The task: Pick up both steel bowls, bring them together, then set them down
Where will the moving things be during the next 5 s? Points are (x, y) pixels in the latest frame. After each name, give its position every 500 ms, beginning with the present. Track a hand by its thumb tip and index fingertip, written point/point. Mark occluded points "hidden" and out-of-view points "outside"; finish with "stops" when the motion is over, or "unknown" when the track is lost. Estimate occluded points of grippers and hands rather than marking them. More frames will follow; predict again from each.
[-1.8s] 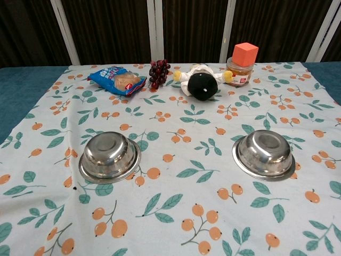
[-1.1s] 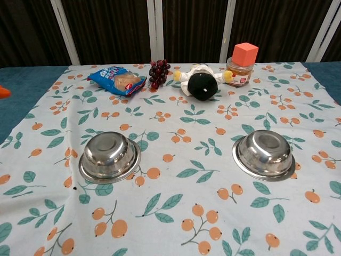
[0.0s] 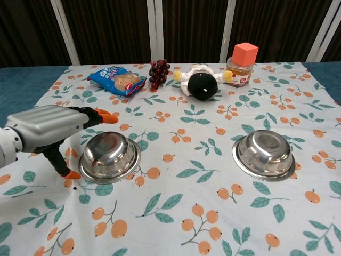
steel bowl: (110, 157) (110, 157) (111, 155) (111, 144) (88, 95) (17, 42) (4, 54) (14, 65) (25, 73) (38, 71) (53, 65)
steel bowl: (264, 155) (264, 155) (264, 155) (264, 155) (264, 155) (264, 155) (264, 155) (264, 155) (269, 155) (264, 132) (248, 92)
left robot hand: (80, 177)/(118, 120) (89, 175)/(124, 125) (91, 172)/(125, 125) (91, 162)/(123, 115) (72, 122)/(97, 62) (14, 84)/(27, 0) (0, 98)/(7, 6) (5, 104)/(19, 20) (15, 109)/(31, 29) (27, 108)/(45, 25) (43, 106)/(61, 15)
right robot hand: outside outside outside outside outside (329, 171)/(287, 112) (277, 175)/(239, 124) (265, 172)/(231, 127) (269, 170)/(238, 135) (262, 142)/(238, 113) (247, 88)/(233, 71)

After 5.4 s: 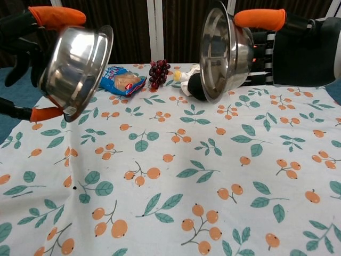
steel bowl: (77, 72) (117, 80) (137, 85) (125, 82) (122, 79) (135, 87) (122, 88) (89, 98) (92, 129) (113, 157) (123, 172)
steel bowl: (225, 53) (196, 59) (179, 60) (189, 56) (196, 60) (183, 72) (194, 64) (219, 76) (228, 115) (231, 143) (232, 149)
left robot hand: (63, 111)/(86, 19) (98, 120)/(129, 22) (118, 127)/(158, 24) (111, 128)/(157, 20) (105, 122)/(154, 18) (114, 123)/(165, 28) (102, 126)/(155, 30) (71, 134)/(122, 48) (72, 155)/(119, 92) (87, 170)/(134, 117) (90, 176)/(139, 120)
right robot hand: (234, 19)/(240, 51) (202, 16)/(212, 51) (181, 13)/(194, 50) (192, 10)/(204, 46) (198, 17)/(210, 49) (182, 26)/(197, 56) (194, 22)/(207, 49) (218, 57)/(210, 57) (228, 121)/(203, 95) (233, 158)/(200, 115) (235, 163)/(196, 107)

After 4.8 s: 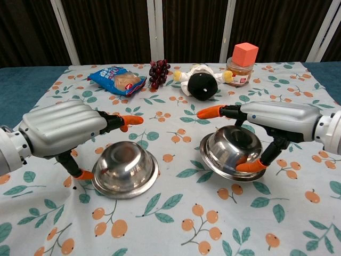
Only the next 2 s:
steel bowl: (233, 154) (230, 141) (232, 159) stops
left robot hand: (94, 176)/(143, 121) (84, 177)/(134, 120) (64, 179)/(115, 111) (59, 177)/(106, 103) outside
right robot hand: (236, 168)/(197, 115) (234, 156)/(195, 97) (237, 162)/(206, 108) (275, 146)/(261, 97) (340, 144)/(332, 91)

